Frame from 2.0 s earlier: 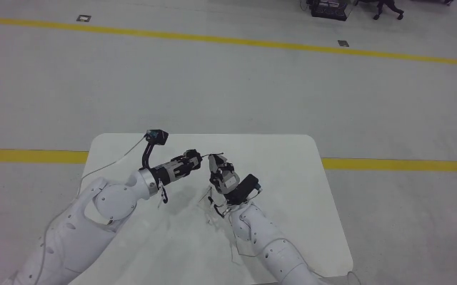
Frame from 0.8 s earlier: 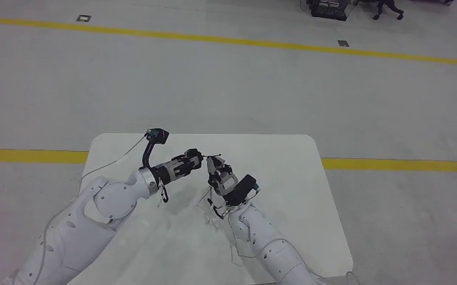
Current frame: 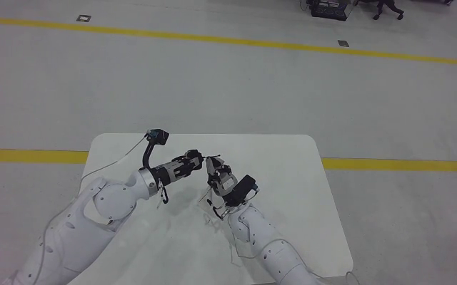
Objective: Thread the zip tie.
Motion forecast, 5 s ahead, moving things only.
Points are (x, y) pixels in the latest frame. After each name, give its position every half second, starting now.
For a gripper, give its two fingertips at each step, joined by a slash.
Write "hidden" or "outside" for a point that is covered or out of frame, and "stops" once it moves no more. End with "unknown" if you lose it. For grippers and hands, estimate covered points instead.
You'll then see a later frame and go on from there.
black zip tie: (209, 157) (210, 157) (210, 156) (210, 155) (210, 156) (210, 157) (210, 156) (212, 149) (214, 141) (213, 137) (209, 134)
round black part: (195, 158) (194, 157) (194, 157) (194, 157) (195, 158) (195, 158) (194, 157) (198, 153) (203, 149) stops
left gripper: (199, 155)/(201, 162) (198, 154)/(200, 162) (197, 154)/(200, 161) (197, 153)/(199, 161) (199, 154)/(201, 162) (199, 154)/(201, 162) (198, 153)/(200, 161) (200, 149)/(203, 157) (203, 145)/(207, 154) (202, 144)/(207, 156) (200, 144)/(206, 158)
right gripper: (207, 158)/(210, 157) (201, 162)/(216, 151) (209, 158)/(217, 153) (215, 155)/(218, 154) (214, 156)/(216, 155) (214, 159)/(220, 155) (217, 166)/(243, 149) (228, 170)/(259, 151) (229, 173)/(261, 151) (226, 173)/(260, 151) (220, 172)/(255, 149)

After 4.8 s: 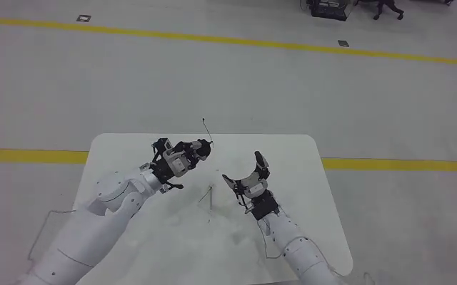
black zip tie: (209, 134) (209, 135) (209, 136) (209, 137) (210, 138) (209, 140) (206, 144) (204, 143) (209, 142) stops
round black part: (203, 149) (203, 150) (204, 151) (204, 152) (205, 154) (205, 156) (206, 157) (206, 157) (205, 155) (204, 152) (201, 146)
left gripper: (200, 144)/(206, 157) (200, 145)/(206, 159) (200, 146)/(206, 160) (201, 148)/(206, 161) (201, 149)/(207, 163) (201, 152)/(207, 165) (203, 153)/(208, 167) (202, 152)/(208, 166) (202, 151)/(207, 164) (201, 148)/(207, 162) (197, 142)/(204, 156)
right gripper: (222, 175)/(256, 151) (218, 169)/(252, 146) (214, 163)/(248, 140) (211, 156)/(242, 136) (213, 153)/(232, 139) (214, 153)/(225, 143) (216, 150)/(219, 147) (217, 150)/(218, 149) (218, 151)/(220, 150) (219, 153)/(221, 152) (220, 155)/(222, 153)

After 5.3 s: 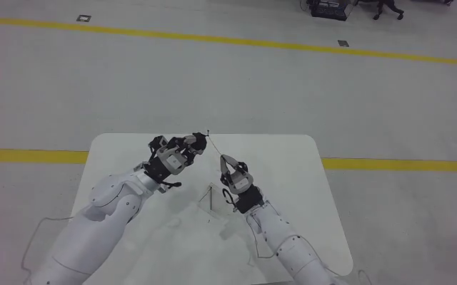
black zip tie: (214, 145) (215, 142) (216, 140) (216, 141) (216, 141) (218, 147) (216, 147) (214, 148) (209, 147) (204, 147) (198, 145)
round black part: (199, 142) (198, 141) (198, 141) (197, 141) (197, 142) (203, 148) (202, 151) (200, 151) (197, 151) (194, 150) (189, 149)
left gripper: (195, 138)/(202, 152) (194, 138)/(201, 151) (193, 138)/(201, 151) (193, 138)/(200, 151) (193, 138)/(200, 152) (200, 145)/(206, 157) (201, 147)/(205, 157) (199, 147)/(204, 157) (197, 147)/(201, 155) (195, 146)/(198, 154) (190, 145)/(194, 153)
right gripper: (221, 156)/(223, 155) (219, 159)/(227, 153) (216, 162)/(233, 151) (215, 165)/(239, 149) (213, 168)/(246, 146) (212, 166)/(246, 142) (210, 165)/(243, 141) (210, 165)/(243, 142) (212, 166)/(245, 143) (214, 166)/(246, 143) (217, 166)/(249, 144)

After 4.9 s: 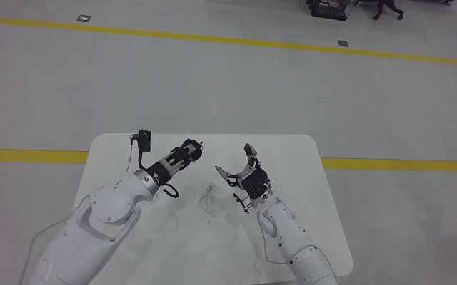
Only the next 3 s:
black zip tie: (201, 146) (192, 144) (192, 144) (193, 145) (193, 149) (193, 153) (192, 155)
round black part: (192, 150) (184, 148) (183, 148) (182, 149) (181, 152) (179, 156) (179, 158)
left gripper: (193, 146)/(196, 153) (184, 144)/(188, 152) (182, 144)/(187, 153) (179, 145)/(186, 156) (178, 148)/(185, 159) (175, 153)/(184, 164) (174, 155)/(184, 165)
right gripper: (215, 166)/(247, 144) (220, 165)/(252, 143) (229, 164)/(261, 143) (242, 163)/(275, 143) stops

